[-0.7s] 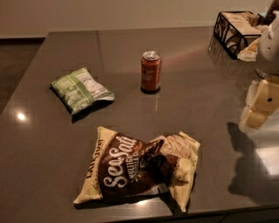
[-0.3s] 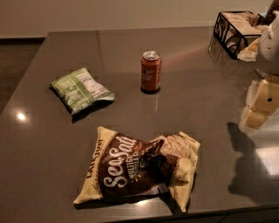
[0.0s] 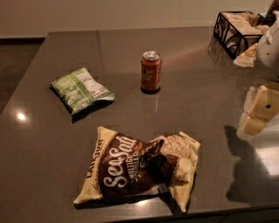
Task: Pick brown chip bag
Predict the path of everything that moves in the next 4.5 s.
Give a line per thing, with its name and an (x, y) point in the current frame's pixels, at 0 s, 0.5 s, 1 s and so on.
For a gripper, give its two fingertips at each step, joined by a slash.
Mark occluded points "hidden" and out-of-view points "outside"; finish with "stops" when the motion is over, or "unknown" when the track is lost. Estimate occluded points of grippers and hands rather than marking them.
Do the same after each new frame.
brown chip bag: (140, 169) (140, 169) (140, 169) (140, 169) (140, 169) (138, 162) (136, 155) (135, 145) (133, 125) (130, 111)
robot gripper: (235, 62)/(242, 137) (210, 82)/(223, 163) (183, 103)/(197, 188) (163, 123)/(175, 204) (157, 139)/(165, 200) (157, 137)/(162, 180) (156, 136)/(160, 159) (157, 129)/(159, 139) (157, 109)/(160, 118) (156, 95)/(159, 104)

